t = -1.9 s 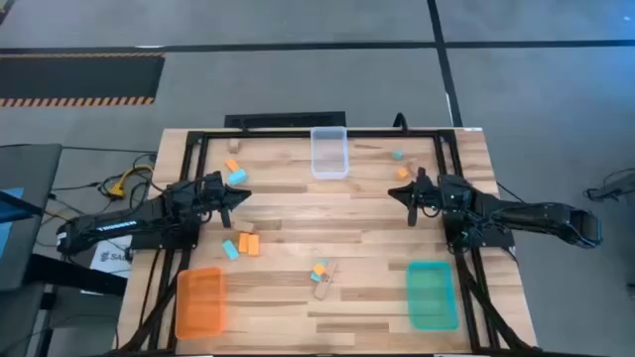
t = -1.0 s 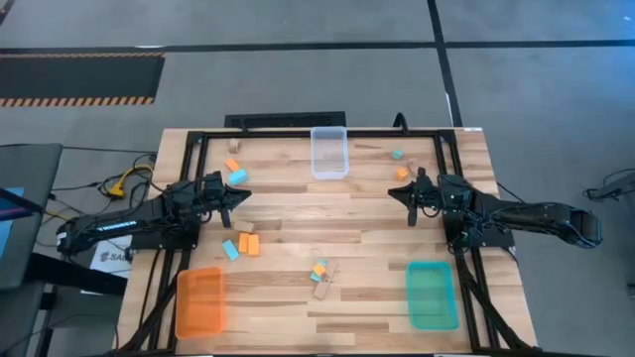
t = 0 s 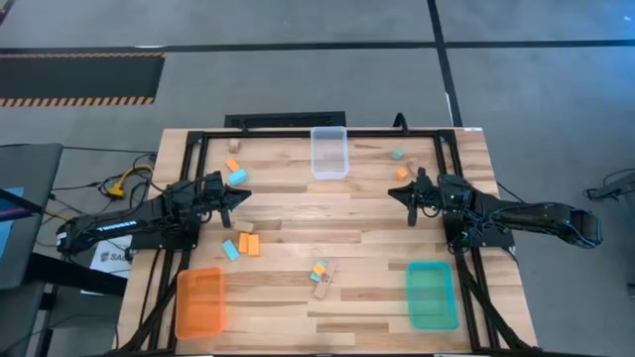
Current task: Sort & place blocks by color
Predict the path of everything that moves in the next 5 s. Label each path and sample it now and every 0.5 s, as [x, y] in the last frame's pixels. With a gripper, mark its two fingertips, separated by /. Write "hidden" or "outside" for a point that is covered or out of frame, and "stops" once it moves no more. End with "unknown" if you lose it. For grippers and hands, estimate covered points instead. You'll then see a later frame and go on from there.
robot's left gripper: [252, 194]/[252, 194] [252, 194]/[252, 194] [252, 194]/[252, 194] [250, 189]/[250, 189] [258, 183]/[258, 183] [250, 189]/[250, 189] [245, 223]/[245, 223] [229, 214]/[232, 216] [224, 207]/[226, 211] stops
robot's right gripper: [387, 193]/[388, 190] [387, 193]/[388, 190] [387, 191]/[388, 188] [390, 181]/[390, 179] [392, 165]/[392, 162] [360, 189]/[359, 186] [331, 198]/[331, 195] [303, 214]/[302, 207] [264, 239]/[264, 221] [251, 255]/[252, 230] [251, 256]/[251, 232]

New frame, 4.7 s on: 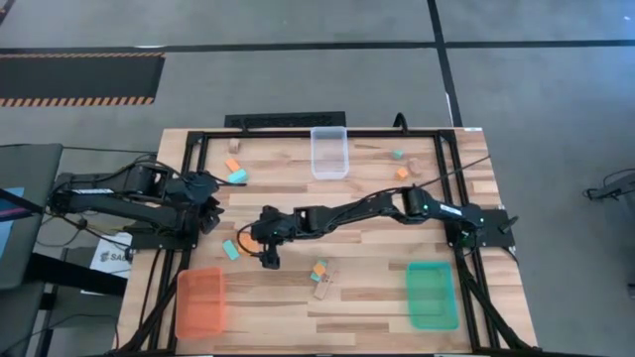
orange rectangular block: [253, 245] [253, 245] [253, 245] [253, 245] [253, 245] [253, 245] [253, 244] [252, 241] [252, 239] hidden [321, 146]
robot's right gripper: [251, 257]/[251, 232] [251, 256]/[252, 231] [252, 254]/[253, 230] [250, 254]/[252, 230] [250, 255]/[252, 231] [251, 256]/[253, 232] [252, 256]/[253, 234] [252, 254]/[254, 235] [255, 243]/[259, 225] [292, 183]/[299, 166] [325, 153]/[332, 138]

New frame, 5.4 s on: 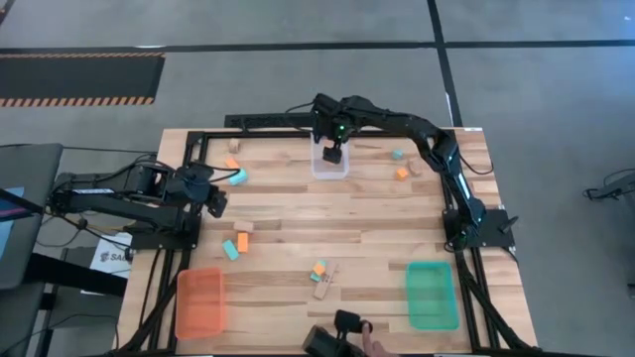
wooden arch block: [414, 167] [414, 167] [414, 167] [414, 167] [414, 167] [413, 167] [405, 170] [392, 176] [399, 244] hidden hidden
robot's left gripper: [219, 188]/[225, 192] [217, 179]/[224, 183] [223, 178]/[229, 182] [229, 187]/[235, 191] [230, 188]/[236, 193] [229, 189]/[235, 193] [229, 189]/[235, 193] [237, 185]/[242, 191] [256, 185]/[258, 193] [270, 204]/[270, 212] [279, 212]/[278, 220]
robot's right gripper: [329, 155]/[335, 136] [332, 151]/[339, 132] [364, 148]/[375, 132] [403, 159]/[419, 151] [404, 166]/[419, 158] [410, 166]/[420, 161] [412, 165]/[418, 161] [388, 171]/[394, 168] [395, 246]/[402, 242] [412, 290]/[422, 287] [415, 303]/[424, 300]

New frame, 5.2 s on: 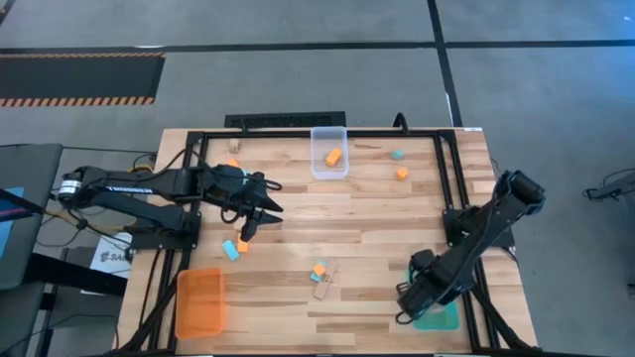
blue rectangular block: [237, 177] hidden hidden hidden hidden hidden hidden hidden [202, 275] [198, 296] [198, 298]
robot's left gripper: [283, 212]/[282, 220] [286, 213]/[285, 221] [275, 212]/[275, 220] [238, 187]/[245, 193] [230, 173]/[238, 182] [233, 173]/[241, 182] [236, 177]/[239, 181] [236, 211]/[239, 215] [198, 277]/[198, 283] [196, 287]/[194, 296] [196, 289]/[190, 307]
robot's right gripper: [428, 289]/[438, 287] [425, 284]/[443, 277] [390, 275]/[406, 266] [349, 248]/[361, 236] [348, 247]/[358, 233] [350, 249]/[359, 234] [352, 247]/[361, 232] [349, 240]/[358, 225] [343, 224]/[351, 210] [344, 227]/[351, 213] [345, 230]/[352, 215]

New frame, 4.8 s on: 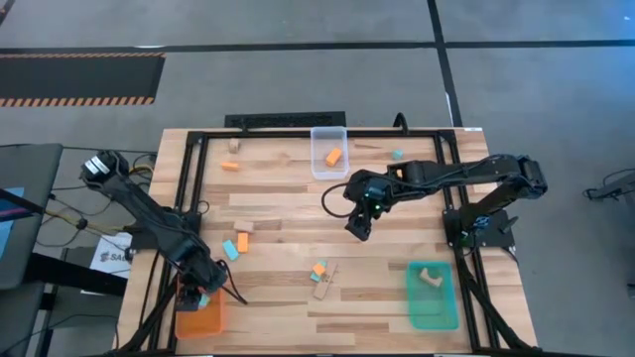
wooden rectangular block: [244, 227] [244, 227] [244, 227] [244, 227] [244, 227] [253, 217] [273, 206] [286, 216] [299, 225] [309, 231] [316, 233]
robot's left gripper: [196, 287]/[192, 304] [212, 263]/[209, 281] [248, 216]/[249, 234] [251, 219]/[247, 236] [249, 219]/[247, 230] [260, 215]/[260, 221] [279, 203]/[278, 205] [289, 225]/[286, 225] [304, 230]/[301, 230] [318, 231]/[315, 231] [321, 228]/[318, 227]
robot's right gripper: [344, 229]/[351, 215] [346, 234]/[353, 219] [346, 232]/[352, 217] [346, 232]/[352, 217] [347, 237]/[353, 221] [345, 237]/[350, 220] [316, 219]/[315, 197] [309, 228]/[302, 204] [312, 230]/[304, 207] [318, 238]/[308, 216] [318, 236]/[312, 225]

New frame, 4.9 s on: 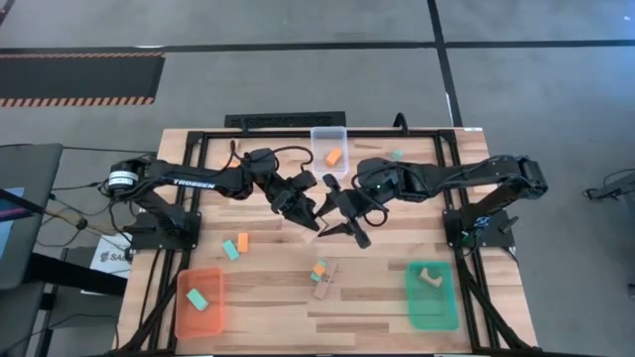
wooden rectangular block: [314, 231] [324, 241] hidden [434, 309] stops
robot's left gripper: [321, 229]/[318, 229] [314, 215]/[313, 215] [283, 183]/[287, 189] [275, 171]/[279, 177] [274, 167]/[278, 173] [274, 167]/[278, 173] [262, 157]/[266, 163] [257, 167]/[261, 173] [263, 189]/[266, 195] stops
robot's right gripper: [318, 237]/[310, 222] [335, 246]/[330, 238] [387, 275]/[387, 267] [424, 314]/[426, 306] [431, 306]/[437, 297] [431, 305]/[441, 290] [401, 276]/[411, 265] [337, 263]/[335, 244] [325, 277]/[320, 258] [319, 279]/[313, 261] [316, 274]/[314, 265]

